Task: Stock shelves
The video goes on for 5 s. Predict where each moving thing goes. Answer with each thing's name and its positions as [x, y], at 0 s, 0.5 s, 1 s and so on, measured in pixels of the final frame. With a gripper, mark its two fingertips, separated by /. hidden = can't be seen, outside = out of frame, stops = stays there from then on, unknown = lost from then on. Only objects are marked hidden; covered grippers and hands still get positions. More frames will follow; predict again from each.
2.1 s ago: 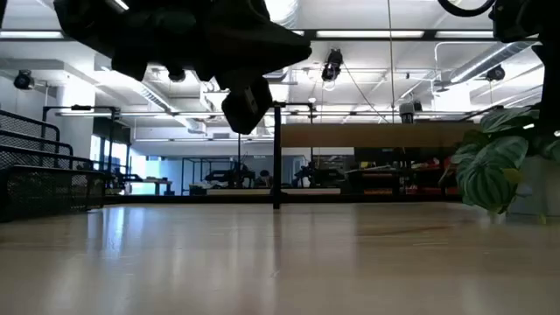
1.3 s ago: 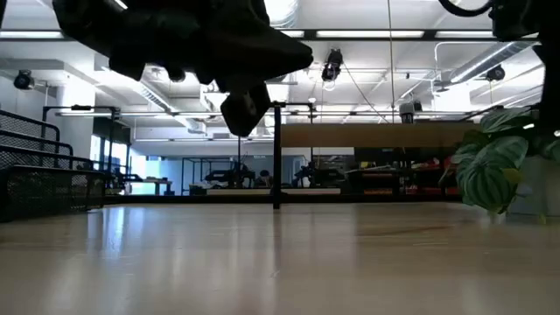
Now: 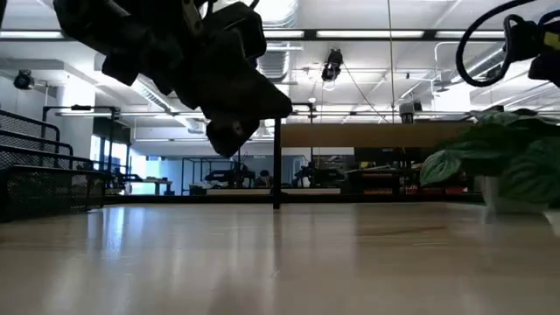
leafy plant in white pot: [508, 161] [507, 161] [506, 161] [506, 161] [506, 161] [506, 161] [506, 161] [506, 161] [506, 161] [506, 161] [474, 161]
left gripper: [291, 111]/[290, 102] [291, 111]/[290, 102] [291, 111]/[290, 102] [291, 110]/[291, 102] [291, 110]/[291, 102] [291, 110]/[291, 102] [291, 110]/[291, 102] [300, 104]/[299, 96] [313, 92]/[313, 85] [316, 97]/[318, 88] [305, 109]/[307, 101]
right gripper: outside outside outside [527, 116]/[536, 116] [518, 108]/[527, 109] [500, 101]/[509, 104] [508, 84]/[517, 87] [517, 87]/[525, 89] [528, 104]/[535, 105] [526, 115]/[533, 114] [513, 128]/[521, 127]

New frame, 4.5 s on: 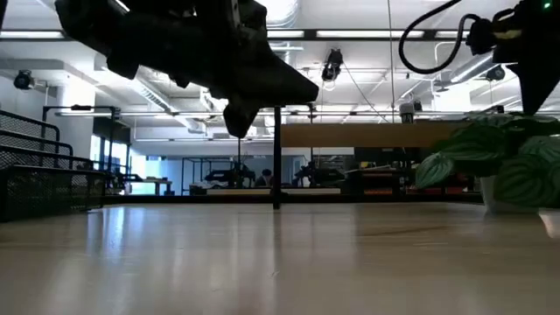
leafy plant in white pot: [506, 161] [474, 161] [443, 162] [431, 162] [428, 161] [421, 160] [420, 160] [411, 159] [399, 159] [392, 159] [388, 160]
left gripper: [316, 97]/[318, 88] [305, 109]/[307, 101] [295, 121]/[296, 113] [287, 136]/[288, 129] [282, 144]/[284, 138] [282, 145]/[283, 139] [282, 145]/[283, 139] [288, 158]/[290, 152] [296, 174]/[298, 168] [302, 180]/[304, 174] [307, 179]/[309, 173]
right gripper: [526, 115]/[533, 114] [513, 128]/[521, 127] [500, 142]/[509, 140] [483, 143]/[492, 141] [462, 136]/[473, 136] [462, 145]/[473, 142] [473, 165]/[482, 160] [462, 173]/[466, 167] [444, 179]/[443, 170] [434, 186]/[431, 175] [430, 194]/[425, 182]

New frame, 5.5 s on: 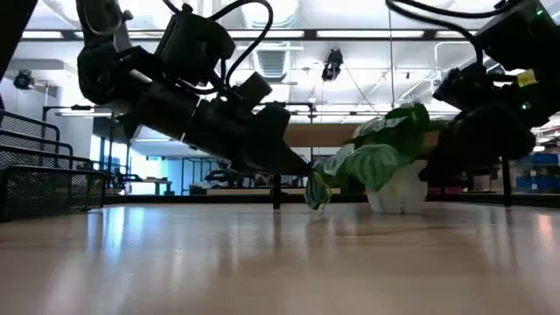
leafy plant in white pot: [383, 159] [361, 159] [362, 159] [354, 159] [344, 158] [342, 157] [352, 155] [365, 151] [370, 132] [340, 51] [318, 16]
left gripper: [311, 175]/[312, 169] [310, 173]/[312, 167] [310, 175]/[312, 169] [307, 175]/[309, 169] [305, 177]/[305, 170] [298, 176]/[298, 169] [289, 168]/[290, 161] [287, 150]/[289, 143] [258, 157]/[261, 143] [237, 188]/[242, 178] [309, 144]/[300, 157]
right gripper: [420, 178]/[423, 171] [399, 173]/[411, 180] [403, 183]/[404, 175] [386, 193]/[387, 176] [358, 200]/[359, 180] [347, 195]/[348, 177] [360, 196]/[360, 179] [382, 192]/[380, 175] [388, 174]/[386, 157] [349, 85]/[359, 79] [333, 33]/[345, 38]

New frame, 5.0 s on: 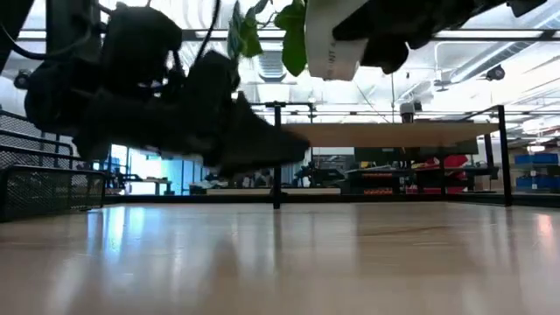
leafy plant in white pot: [318, 16] [320, 20] [334, 37] [339, 45] [336, 43] [341, 50] [344, 53] [352, 65] [369, 86] [399, 121] [406, 141]
left gripper: [309, 144]/[300, 157] [314, 80]/[306, 96] [318, 66]/[309, 86] [325, 74]/[319, 100] [336, 58]/[326, 89] [353, 67]/[338, 92] [357, 72]/[341, 95] [365, 85]/[347, 106] [383, 109]/[359, 128] [416, 151]/[384, 157] [424, 164]/[392, 165]
right gripper: [333, 33]/[345, 38] [337, 42]/[347, 45] [350, 71]/[359, 66] [357, 81]/[364, 74] [350, 78]/[358, 72] [351, 85]/[359, 78] [354, 89]/[362, 81] [376, 98]/[383, 83] [424, 118]/[428, 84] [457, 118]/[465, 84] [456, 115]/[460, 105]

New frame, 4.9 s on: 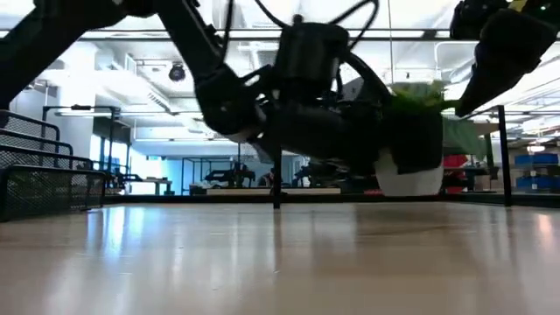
leafy plant in white pot: [411, 138] [387, 152] [386, 157] [387, 160] [395, 162] [398, 163] [397, 163] [394, 163] [390, 163] [385, 163] [379, 162]
left gripper: [429, 164]/[396, 164] [403, 164]/[373, 171] [400, 171]/[368, 175] [398, 177]/[367, 179] [401, 192]/[366, 186] [388, 207]/[356, 196] [367, 211]/[344, 200] [344, 214]/[329, 204] [322, 218]/[313, 209] [260, 213]/[262, 207] [257, 206]/[240, 204]
right gripper: [458, 115]/[462, 103] [447, 115]/[454, 111] [433, 115]/[440, 112] [422, 115]/[428, 113] [417, 116]/[424, 115] [422, 128]/[429, 127] [418, 167]/[426, 163] [412, 179]/[423, 174] [406, 183]/[420, 178] [395, 192]/[411, 181] [384, 187]/[405, 184]

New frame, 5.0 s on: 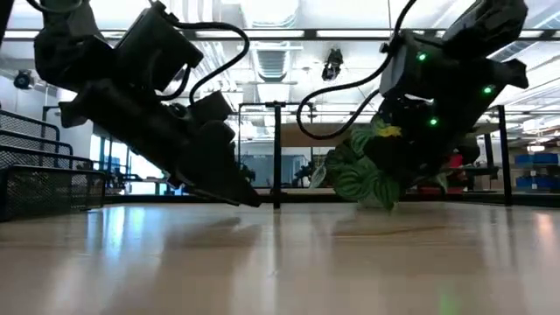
leafy plant in white pot: [379, 162] [367, 162] stops
right gripper: [384, 187]/[405, 184] [381, 184]/[404, 182] [385, 178]/[408, 176] [394, 169]/[413, 167] [407, 151]/[416, 147] [369, 121]/[378, 120] [365, 131]/[374, 130] [365, 137]/[374, 137] [362, 129]/[372, 129] [360, 122]/[369, 122] [356, 118]/[365, 118]

